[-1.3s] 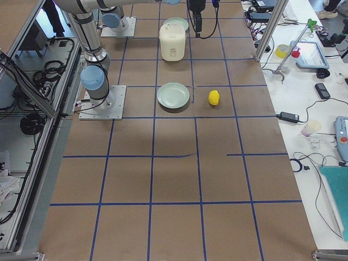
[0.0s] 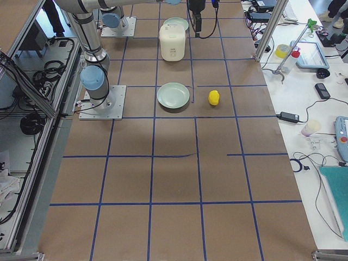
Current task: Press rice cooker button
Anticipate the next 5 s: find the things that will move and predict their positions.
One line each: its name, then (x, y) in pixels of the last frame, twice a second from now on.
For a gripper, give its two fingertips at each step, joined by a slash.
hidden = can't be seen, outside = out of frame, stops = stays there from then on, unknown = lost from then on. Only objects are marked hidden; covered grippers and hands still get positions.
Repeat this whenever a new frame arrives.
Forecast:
cream rice cooker lid: (172, 32) (172, 32) (172, 32) (172, 32) (172, 32) (172, 32) (172, 31) (172, 30) (172, 28) (171, 16) (172, 15)
black robot gripper: (197, 38)/(197, 36) (190, 36)/(190, 35) (184, 35)/(184, 34) (178, 35)/(178, 34) (176, 36)/(176, 35) (174, 37)/(174, 36) (175, 36)/(175, 35) (176, 36)/(176, 34) (178, 34)/(178, 33) (185, 32)/(185, 31) (193, 33)/(193, 32)

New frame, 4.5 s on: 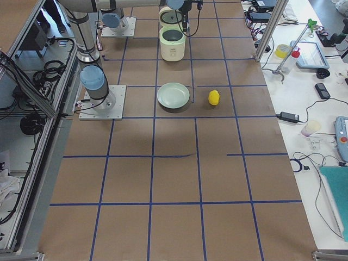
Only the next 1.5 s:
black robot gripper: (185, 32)/(185, 31) (193, 33)/(193, 32) (199, 34)/(199, 32) (201, 35)/(201, 34)

